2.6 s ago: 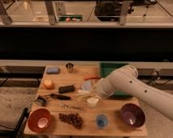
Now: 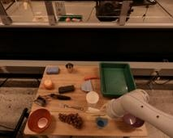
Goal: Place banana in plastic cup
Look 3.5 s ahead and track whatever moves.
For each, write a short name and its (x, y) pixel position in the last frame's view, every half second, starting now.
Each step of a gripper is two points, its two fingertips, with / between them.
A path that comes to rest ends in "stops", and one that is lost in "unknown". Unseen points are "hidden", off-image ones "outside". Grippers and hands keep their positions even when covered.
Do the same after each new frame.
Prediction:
peeled banana: (95, 112) (94, 113) (93, 115) (95, 116) (97, 117) (98, 118) (98, 119) (98, 119)
robot gripper: (99, 110)/(98, 114) (99, 111)/(98, 115) (98, 113)/(96, 117) (100, 114)/(99, 118) (102, 115)/(101, 120) (103, 115)/(101, 121) (103, 113)/(102, 125) (104, 110)/(102, 128)

